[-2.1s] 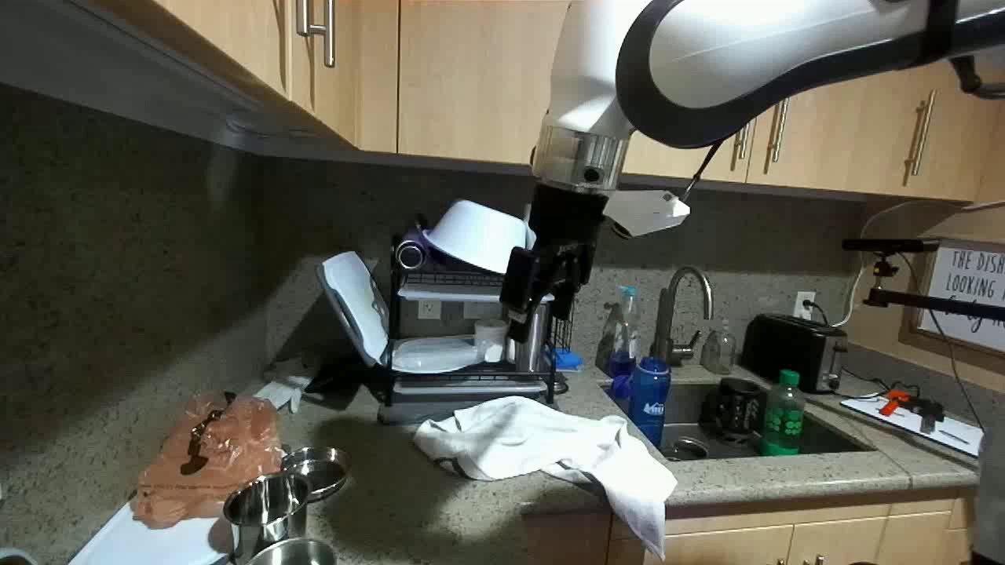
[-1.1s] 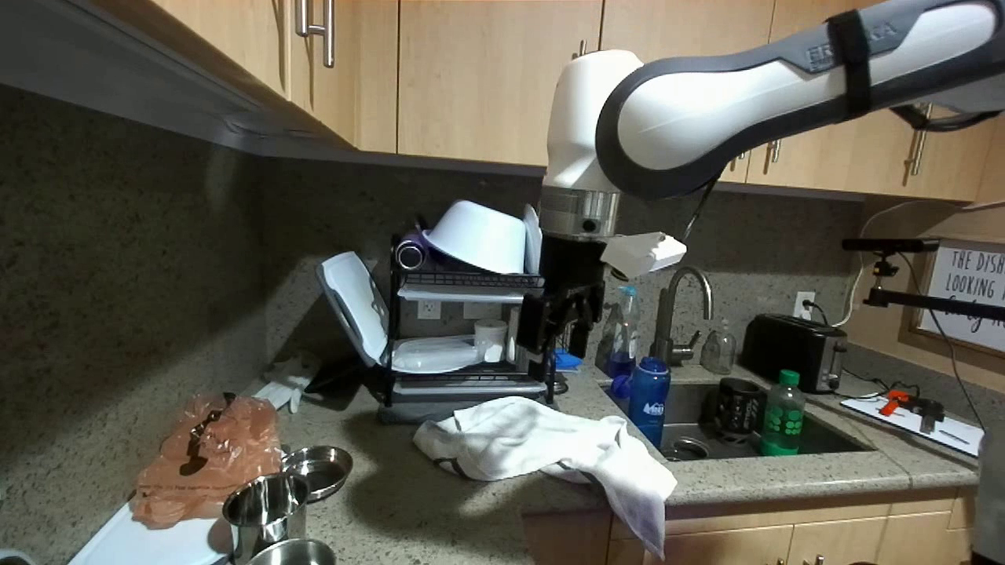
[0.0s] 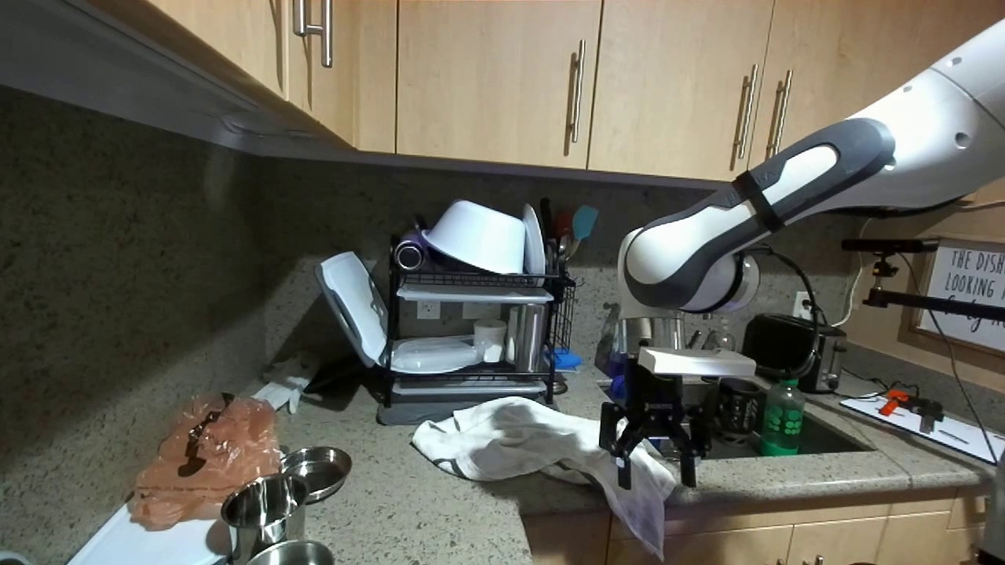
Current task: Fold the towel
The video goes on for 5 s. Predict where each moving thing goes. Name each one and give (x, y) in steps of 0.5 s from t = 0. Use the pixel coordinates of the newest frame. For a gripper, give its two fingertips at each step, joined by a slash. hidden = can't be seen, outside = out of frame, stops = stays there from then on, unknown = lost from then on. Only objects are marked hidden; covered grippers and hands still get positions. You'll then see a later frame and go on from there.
gripper: (683, 484)/(625, 485) (679, 483)/(620, 483) (660, 475)/(598, 461) (671, 489)/(612, 474) (712, 515)/(657, 499) (735, 504)/(684, 486) (712, 485)/(666, 464) (692, 484)/(647, 462) (685, 491)/(640, 471) (677, 502)/(647, 487) (668, 507)/(663, 504)

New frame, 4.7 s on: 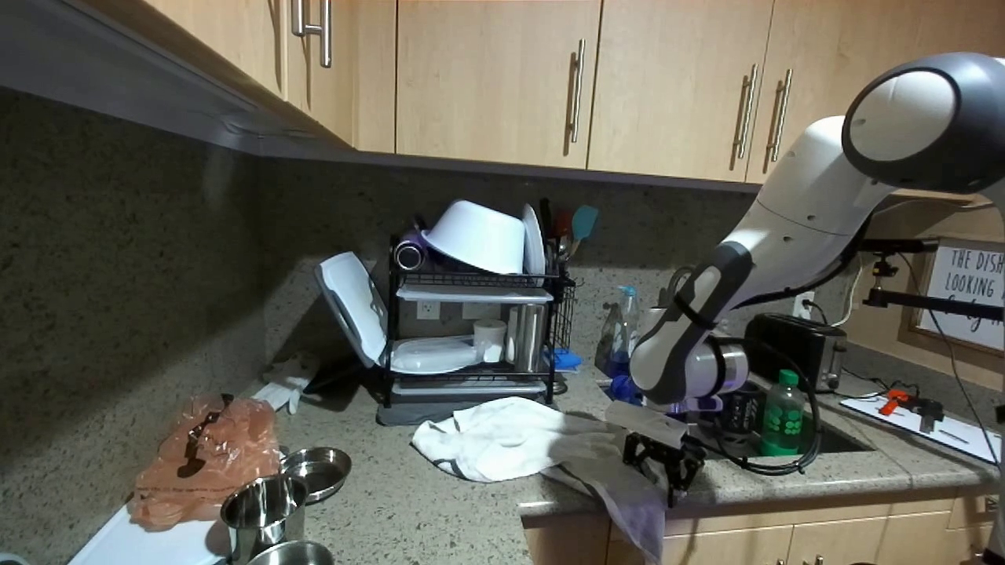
white towel: (557, 455) (557, 455) (557, 455) (547, 447) (541, 444) (528, 442) (531, 452) stops
gripper: (672, 502)/(650, 491) (667, 507)/(667, 507) (663, 505)/(663, 505) (641, 440)/(641, 440) (637, 413)/(637, 413) (612, 410)/(611, 410) (598, 387)/(592, 383) (637, 458)/(596, 445) (655, 483)/(592, 467) (659, 481)/(601, 461) (681, 503)/(629, 486)

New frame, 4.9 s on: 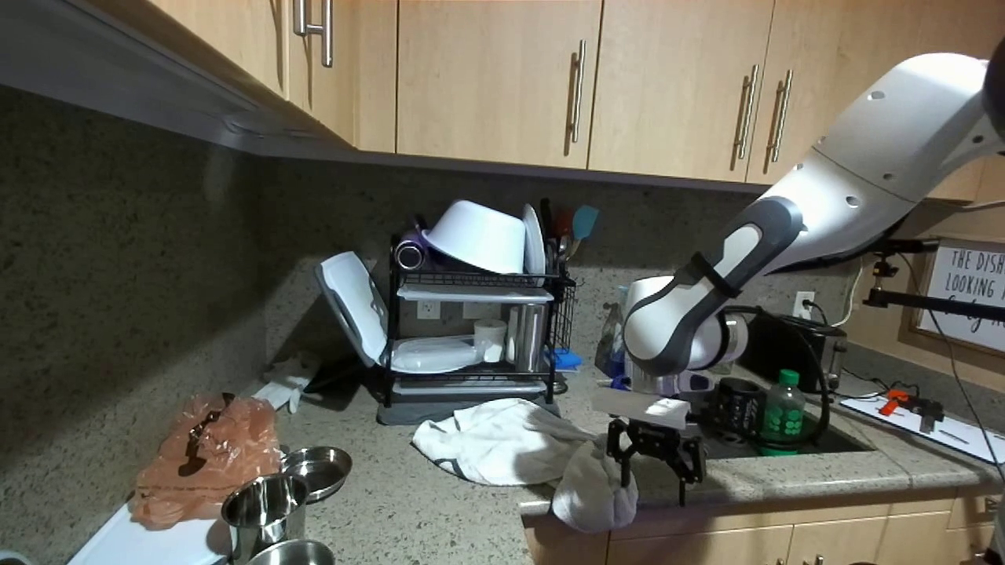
gripper: (679, 501)/(626, 483) (674, 503)/(627, 487) (659, 496)/(614, 480) (643, 494)/(622, 486) (634, 488)/(634, 488) (627, 485)/(626, 485) (606, 430)/(605, 430) (603, 415)/(603, 415) (591, 408)/(590, 408) (581, 389)/(580, 388) (581, 387)/(580, 386)

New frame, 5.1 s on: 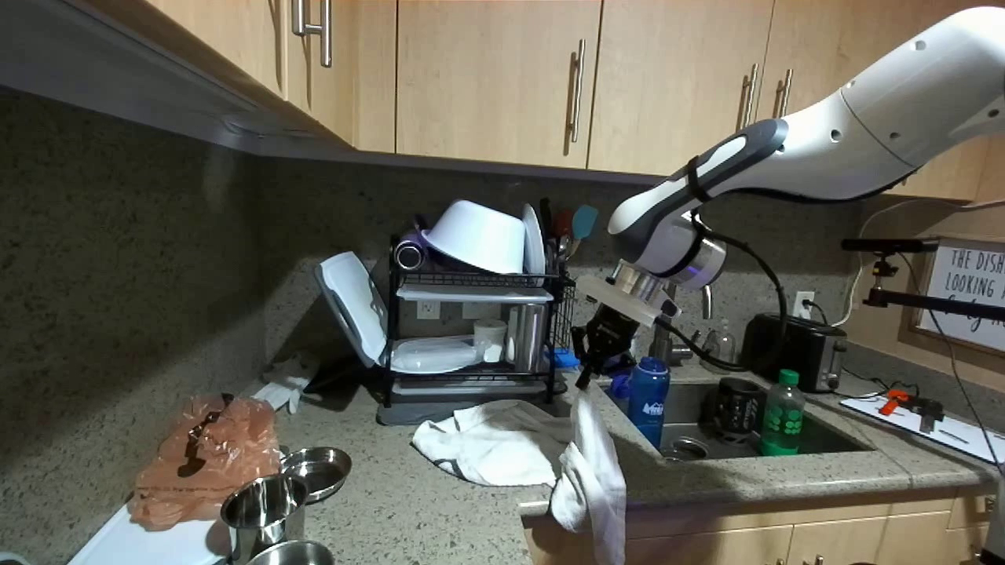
white towel: (535, 463) (534, 462) (536, 460) (535, 457) (528, 453) (526, 452) (521, 450) (514, 446) (506, 442) stops
gripper: (581, 387)/(580, 387) (576, 379)/(576, 379) (557, 357)/(557, 357) (526, 367)/(526, 367) (515, 362)/(514, 361) (515, 364)/(515, 364) (507, 359)/(506, 359) (487, 358)/(487, 357) (476, 370)/(476, 370) (478, 381)/(470, 373) (496, 378)/(475, 358)

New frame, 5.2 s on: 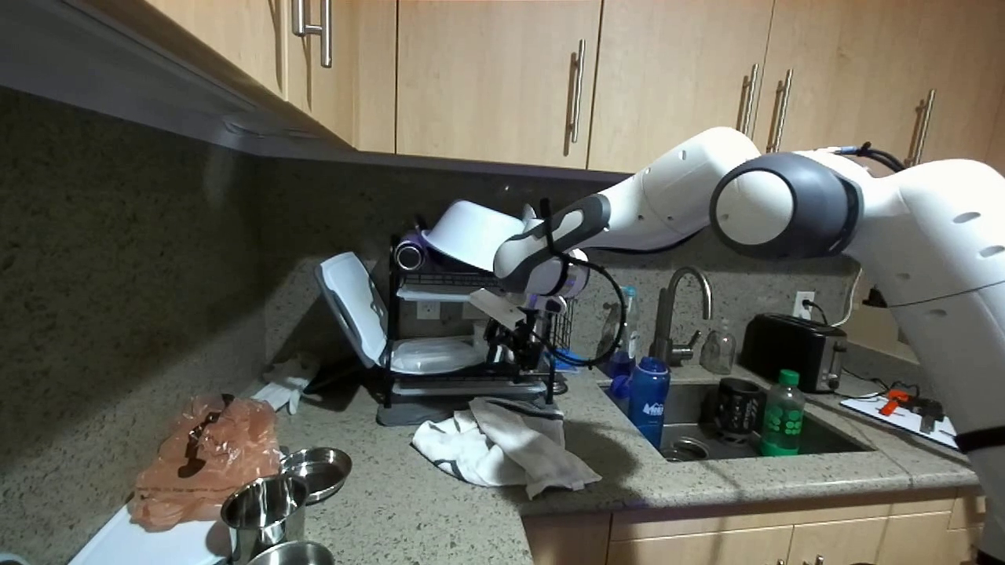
gripper: (516, 381)/(491, 361) (570, 390)/(540, 374) (588, 409)/(551, 402) (586, 414)/(550, 407) (596, 437)/(558, 431) (598, 457)/(560, 448) (592, 475)/(556, 462) (582, 478)/(563, 470) (575, 469)/(575, 469) (575, 458)/(574, 457) (559, 446)/(559, 446)

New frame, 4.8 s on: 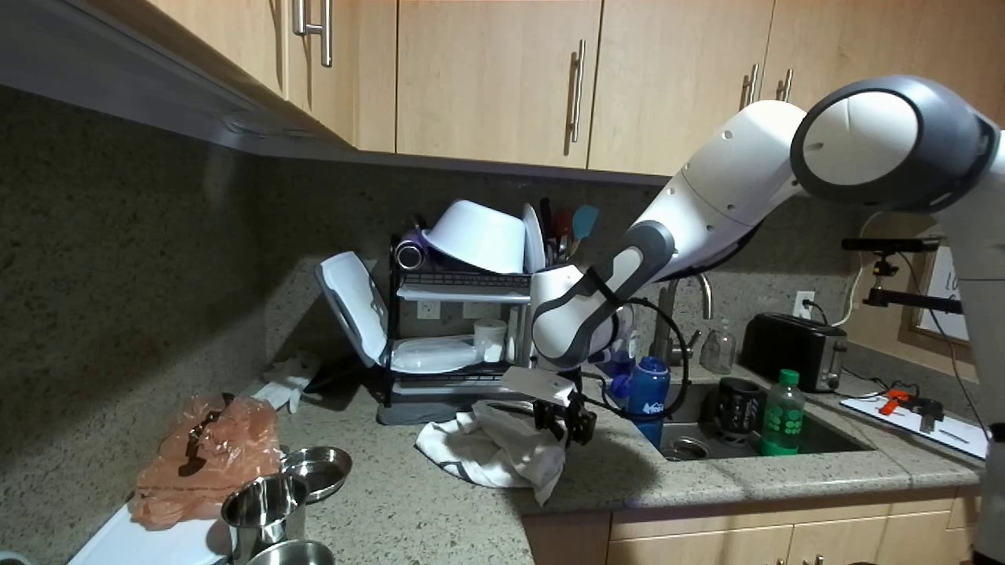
gripper: (566, 450)/(566, 450) (550, 439)/(550, 439) (547, 438)/(546, 437) (550, 438)/(539, 435) (543, 434)/(542, 433) (532, 429)/(530, 429) (512, 417)/(511, 417) (500, 418)/(499, 417) (499, 425)/(498, 425) (484, 407)/(483, 407) (458, 388)/(457, 388)

